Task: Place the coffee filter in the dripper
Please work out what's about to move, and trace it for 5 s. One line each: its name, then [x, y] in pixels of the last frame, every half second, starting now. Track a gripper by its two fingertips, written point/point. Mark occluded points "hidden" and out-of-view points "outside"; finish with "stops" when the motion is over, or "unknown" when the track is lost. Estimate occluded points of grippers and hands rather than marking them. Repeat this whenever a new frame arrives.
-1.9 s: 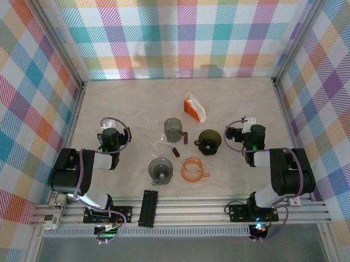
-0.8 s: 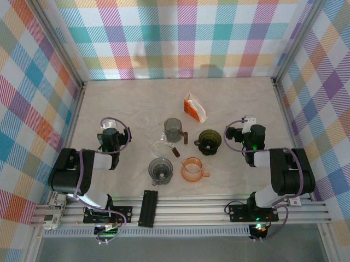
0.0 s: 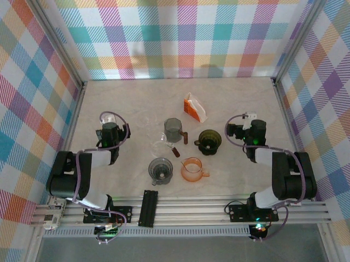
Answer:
grey transparent dripper: [161, 170] [161, 170] [161, 170] [161, 170] [160, 170] [159, 169] [158, 168] [161, 164] [166, 158] [184, 165] [183, 164]
orange glass server: [193, 170] [193, 170] [193, 170] [193, 170] [192, 171] [188, 172] [185, 174] stops
robot's left gripper: [105, 129]/[124, 126] [88, 122]/[103, 109] [113, 124]/[125, 110] [132, 153]/[144, 144] [138, 161]/[147, 154] [141, 164]/[149, 158] [146, 170]/[151, 168] [145, 168]/[146, 168] [154, 157]/[155, 157] [174, 163]/[174, 163] [173, 162]/[173, 162]
robot's right gripper: [230, 124]/[248, 123] [244, 112]/[262, 121] [228, 120]/[243, 129] [199, 147]/[214, 149] [188, 164]/[200, 163] [180, 169]/[193, 167] [188, 161]/[204, 159] [196, 161]/[212, 160] [204, 167]/[221, 166] [212, 168]/[230, 168] [213, 167]/[230, 168]

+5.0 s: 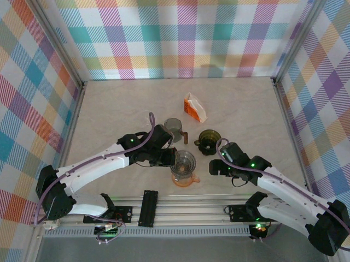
orange pack of coffee filters: [195, 108] [195, 108] [195, 108] [195, 108] [195, 108] [195, 108] [195, 108] [195, 108] [195, 108] [195, 109] [203, 110]
white paper coffee filter: [196, 108] [196, 108] [196, 108] [196, 108] [196, 108] [196, 108] [196, 108] [196, 108] [196, 108] [197, 109] [204, 110]
robot's left gripper: [173, 162]/[173, 162] [174, 163]/[175, 163] [173, 163]/[175, 163] [166, 161]/[176, 161] [149, 139]/[169, 140] [140, 139]/[161, 139] [142, 141]/[163, 142] stops
robot's right gripper: [213, 167]/[230, 168] [213, 167]/[230, 168] [213, 167]/[230, 168] [212, 167]/[230, 168] [213, 149]/[231, 150] [195, 114]/[214, 113] [187, 104]/[203, 100] [184, 103]/[199, 98] [184, 106]/[200, 101] [188, 108]/[199, 105] [196, 108]/[205, 106]

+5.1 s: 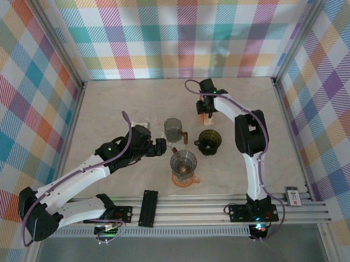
orange pack of coffee filters: [206, 110] [214, 110] stops
white paper coffee filter: [207, 110] [214, 110] [214, 110] [214, 110] [214, 110] [214, 110] [215, 110] [215, 110] [215, 109] [212, 112] [208, 116]
robot's right gripper: [202, 110]/[211, 108] [207, 111]/[221, 109] [207, 103]/[224, 103] [206, 105]/[214, 106] [209, 107]/[214, 107] [210, 107]/[214, 107] [212, 107]/[213, 107] [213, 108]/[214, 108] [214, 105]/[215, 105] [218, 103]/[218, 103] [212, 114]/[213, 114]

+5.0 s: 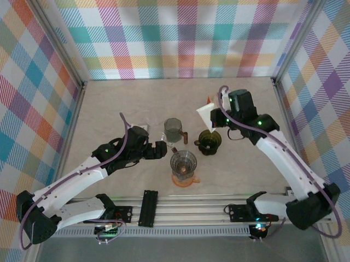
white paper coffee filter: [208, 116] [198, 141] [197, 160] [192, 160] [188, 160] [185, 161] stops
robot's left gripper: [144, 147]/[163, 147] [139, 152]/[159, 151] [139, 153]/[159, 154] [140, 152]/[160, 153] [141, 154]/[159, 155] [141, 156]/[160, 157] [144, 156]/[160, 157] [167, 153]/[178, 156] [165, 159]/[174, 162] stops
robot's right gripper: [212, 114]/[212, 114] [201, 139]/[202, 138] [198, 155]/[198, 155] [188, 153]/[189, 153] [182, 158]/[182, 158] [177, 163]/[180, 161] [176, 159]/[189, 151] [193, 156]/[208, 149] [196, 157]/[210, 151] [191, 156]/[199, 152] [192, 155]/[196, 152]

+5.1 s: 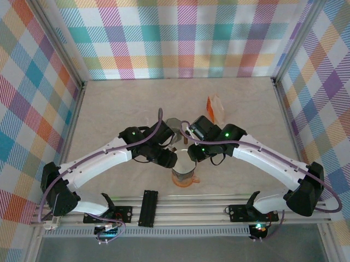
robot's left gripper: [163, 159]/[172, 163] [164, 158]/[173, 162] [164, 160]/[173, 163] [164, 161]/[173, 164] [159, 157]/[172, 160] [163, 156]/[173, 157] [162, 159]/[171, 160] [162, 159]/[171, 161] [163, 159]/[171, 161] [161, 159]/[173, 161] [157, 151]/[170, 151]
robot's right gripper: [191, 155]/[196, 152] [190, 155]/[197, 152] [183, 161]/[197, 154] [183, 165]/[197, 158] [183, 166]/[197, 160] [183, 167]/[197, 160] [181, 164]/[196, 158] [183, 166]/[197, 160] [183, 161]/[199, 154] [191, 152]/[207, 146] [200, 151]/[217, 145]

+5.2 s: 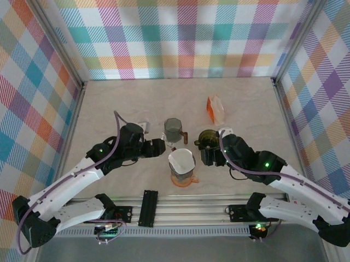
grey transparent dripper: [182, 165] [182, 165] [182, 165] [182, 165] [182, 165] [182, 165] [182, 165] [182, 165] [182, 165] [175, 159] [170, 154]
orange glass server: [183, 175] [183, 175] [183, 175] [183, 175] [183, 175] [183, 175] [183, 175] [183, 175] [183, 175] [176, 169] [171, 165]
white paper coffee filter: [182, 161] [182, 161] [182, 161] [182, 161] [182, 161] [182, 161] [182, 161] [182, 161] [182, 161] [174, 154] [168, 149]
clear glass server with wooden handle: [162, 146] [162, 146] [161, 146] [159, 149] [147, 158] [140, 164] [136, 168] stops
robot's left gripper: [150, 146]/[163, 145] [147, 142]/[158, 139] [145, 142]/[153, 140] [146, 144]/[149, 144] [135, 153]/[136, 153] [125, 164]/[126, 164] [119, 166]/[127, 164] [117, 150]/[135, 142] [120, 151]/[137, 142] [119, 151]/[137, 142] [114, 148]/[132, 139]
robot's right gripper: [204, 151]/[222, 147] [211, 163]/[229, 160] [212, 174]/[230, 171] [209, 175]/[226, 172] [206, 177]/[222, 174] [198, 180]/[210, 175] [197, 182]/[209, 177] [193, 186]/[204, 180] [188, 184]/[198, 176] [183, 178]/[192, 171] [173, 167]/[182, 161]

